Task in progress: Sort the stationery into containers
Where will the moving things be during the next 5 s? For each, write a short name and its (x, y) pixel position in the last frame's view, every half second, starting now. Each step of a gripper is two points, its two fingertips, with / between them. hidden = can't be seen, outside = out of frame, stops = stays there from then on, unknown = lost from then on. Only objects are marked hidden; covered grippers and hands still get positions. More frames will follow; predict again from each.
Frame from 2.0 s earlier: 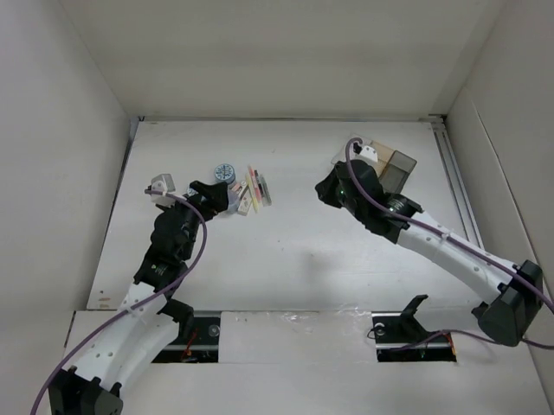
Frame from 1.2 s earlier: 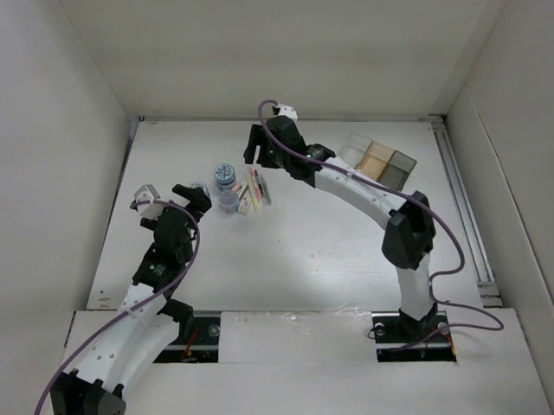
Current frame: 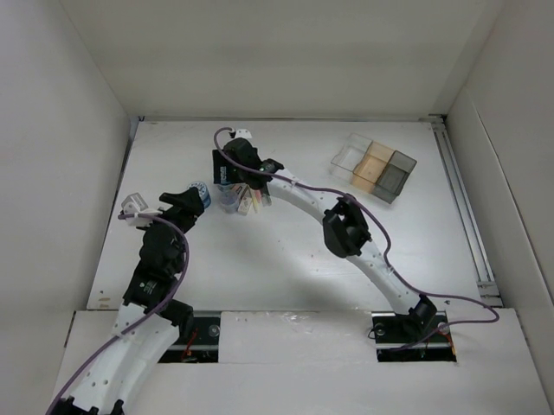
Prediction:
blue jar with patterned lid: (225, 177) (225, 179) (226, 177) (228, 177) (228, 178) (228, 180) (228, 180) (226, 177) (223, 171) (335, 115) (357, 137)
robot's left gripper: (176, 203)/(194, 187) (176, 203)/(193, 187) (183, 207)/(201, 191) (200, 191)/(220, 178) (189, 195)/(208, 179) (192, 204)/(209, 189) (190, 204)/(207, 190) (193, 205)/(209, 192) (193, 206)/(210, 193) (207, 205)/(222, 194) (209, 202)/(225, 192)
robot's right gripper: (215, 176)/(240, 174) (213, 171)/(235, 169) (214, 172)/(238, 170) (261, 124)/(266, 125) (235, 150)/(259, 154) (218, 175)/(244, 175) (216, 174)/(240, 173) (217, 179)/(238, 179) (214, 164)/(235, 165) (321, 101)/(338, 114) (355, 125)/(371, 138)

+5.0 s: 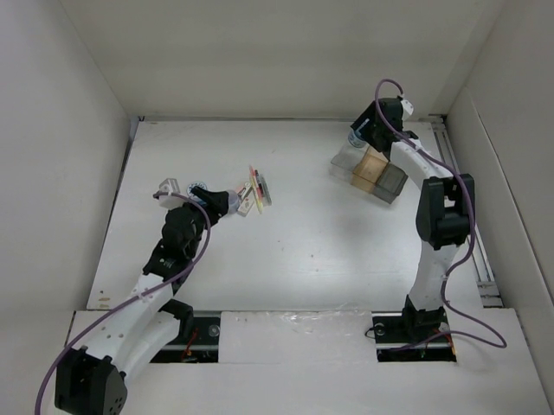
blue jar with patterned lid: (357, 137) (357, 140) (353, 150) stops
blue jar with patterned lid: (199, 194) (199, 194) (199, 194) (199, 194) (199, 194) (200, 195) (200, 196) (200, 196) (200, 198) (201, 204) (204, 207)
robot's left gripper: (209, 202)/(225, 192) (211, 204)/(226, 193) (208, 203)/(223, 193) (206, 203)/(222, 193) (187, 191)/(200, 179) (174, 193)/(186, 182) (174, 196)/(186, 184) (169, 200)/(181, 189) (168, 202)/(181, 191) (171, 202)/(184, 192) (175, 201)/(188, 191)
robot's right gripper: (355, 125)/(370, 138) (354, 128)/(370, 140) (348, 138)/(366, 151) (342, 132)/(360, 143) (243, 156)/(247, 156) (185, 183)/(210, 179) (186, 193)/(211, 190) (183, 192)/(208, 190) (194, 190)/(207, 190) (204, 201)/(215, 200) (183, 193)/(210, 189)

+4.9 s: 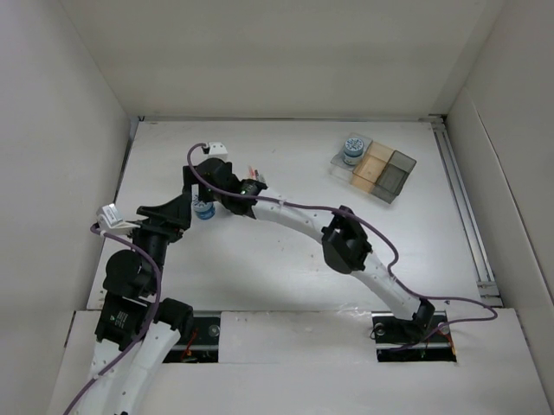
blue jar with patterned lid: (203, 207) (205, 207) (206, 204) (310, 127) (349, 147) (348, 155) (346, 158) (346, 159) (343, 164) stops
robot's left gripper: (175, 201)/(188, 191) (176, 202)/(189, 192) (176, 202)/(189, 192) (199, 209)/(214, 198) (209, 212)/(225, 201) (211, 211)/(226, 200) (210, 211)/(226, 200) (210, 211)/(226, 200) (210, 212)/(226, 201) (207, 206)/(223, 196) (194, 201)/(209, 191)
robot's right gripper: (184, 192)/(211, 188) (192, 210)/(213, 205) (192, 202)/(215, 198) (298, 117)/(319, 127) (342, 133)/(361, 144) (340, 144)/(359, 155) (339, 150)/(357, 161) (339, 151)/(357, 162) (337, 148)/(359, 161) (313, 149)/(313, 149) (225, 195)/(250, 194)

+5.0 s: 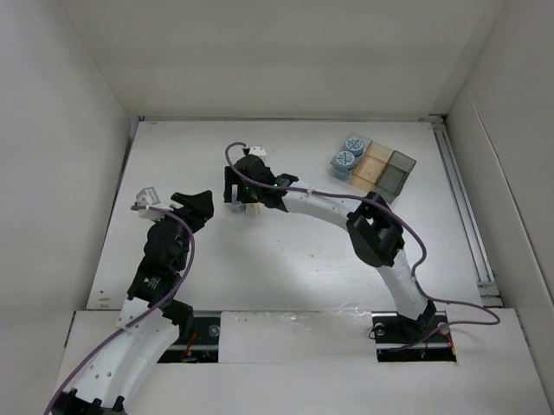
clear tub of paper clips: (235, 201) (235, 201) (235, 201) (280, 154) (357, 151) (375, 154) (375, 158) (376, 163) stops
robot's left gripper: (194, 201)/(209, 191) (194, 202)/(208, 192) (193, 202)/(207, 192) (199, 204)/(215, 193) (222, 208)/(239, 200) (223, 206)/(240, 199) (223, 206)/(240, 200) (223, 206)/(239, 200) (209, 198)/(223, 190) (205, 199)/(220, 191) (204, 198)/(219, 190)
robot's right gripper: (226, 194)/(251, 194) (226, 194)/(249, 193) (225, 200)/(243, 199) (256, 159)/(274, 163) (380, 137)/(392, 151) (373, 147)/(385, 160) (372, 138)/(388, 155) (352, 144)/(352, 144) (258, 191)/(271, 193) (238, 183)/(254, 186) (233, 185)/(250, 188)

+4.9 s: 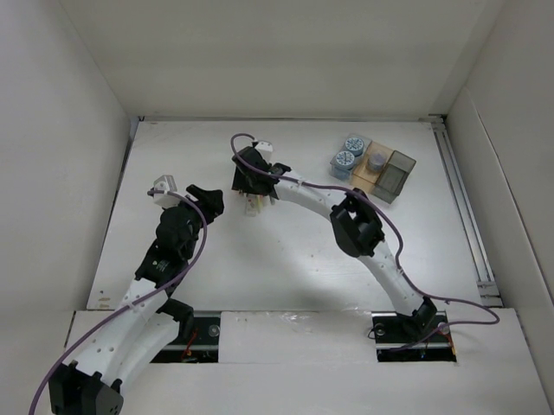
small pink stapler: (244, 187) hidden hidden hidden hidden (370, 167) (368, 171) stops
robot's left gripper: (204, 198)/(219, 190) (204, 199)/(219, 190) (203, 198)/(218, 190) (203, 199)/(218, 190) (206, 201)/(221, 193) (218, 209)/(234, 201) (219, 208)/(235, 201) (219, 208)/(235, 201) (209, 199)/(225, 191) (205, 198)/(221, 190) (203, 198)/(219, 190)
robot's right gripper: (237, 186)/(253, 188) (236, 187)/(247, 189) (234, 190)/(243, 191) (234, 192)/(243, 193) (258, 174)/(266, 176) (369, 154)/(375, 160) (366, 166)/(372, 172) (365, 159)/(374, 169) (281, 194)/(282, 195) (247, 206)/(256, 207) (248, 205)/(259, 207)

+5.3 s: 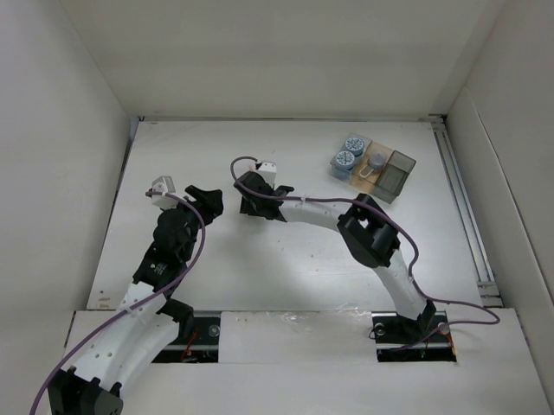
yellow highlighter: hidden hidden (258, 194) (258, 194) (258, 194) (258, 194) (258, 194) (258, 194) (258, 194) hidden (323, 149)
orange highlighter: (256, 184) (256, 184) (256, 184) (256, 184) (256, 184) (256, 184) (256, 184) (256, 184) (256, 184) hidden (267, 182)
grey-green pen: hidden hidden (270, 188) (270, 188) (270, 188) (270, 188) hidden hidden hidden hidden (300, 188)
robot's left gripper: (203, 198)/(219, 190) (202, 199)/(218, 190) (206, 199)/(222, 191) (220, 204)/(237, 197) (224, 205)/(240, 198) (225, 202)/(236, 197) (221, 199)/(233, 194) (220, 199)/(233, 194) (219, 198)/(232, 193) (218, 198)/(231, 193) (223, 204)/(236, 199)
robot's right gripper: (245, 206)/(257, 208) (245, 207)/(252, 208) (270, 184)/(277, 186) (369, 163)/(374, 168) (366, 165)/(376, 174) (329, 168)/(329, 168) (263, 203)/(269, 203) (264, 205)/(270, 206) (263, 204)/(265, 205) (261, 216)/(263, 216) (338, 162)/(339, 163)

